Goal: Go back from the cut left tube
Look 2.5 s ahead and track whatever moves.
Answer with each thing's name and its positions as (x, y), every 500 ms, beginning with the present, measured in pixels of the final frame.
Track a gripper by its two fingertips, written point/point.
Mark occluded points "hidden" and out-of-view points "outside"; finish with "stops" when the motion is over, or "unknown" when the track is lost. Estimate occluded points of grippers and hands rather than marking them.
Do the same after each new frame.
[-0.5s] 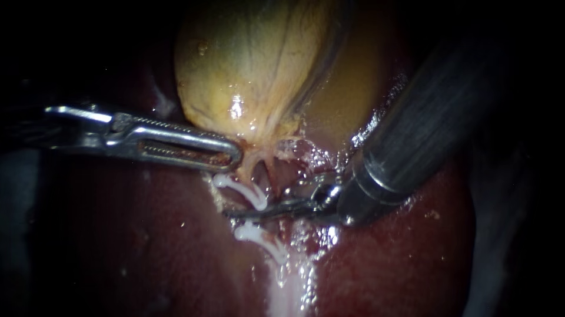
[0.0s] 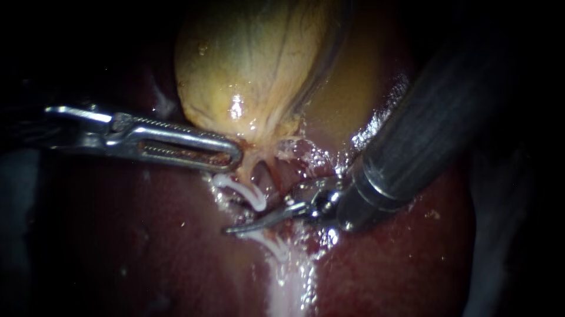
left gripper: (241, 153)/(237, 162) (239, 151)/(235, 160) (237, 147)/(233, 157) (239, 146)/(235, 155) (253, 151)/(248, 161) (269, 159)/(265, 168)
right gripper: (223, 232)/(225, 230) (228, 234)/(230, 232) (305, 258)/(300, 217) (342, 226)/(334, 181) (356, 212)/(345, 165) (354, 211)/(343, 163)

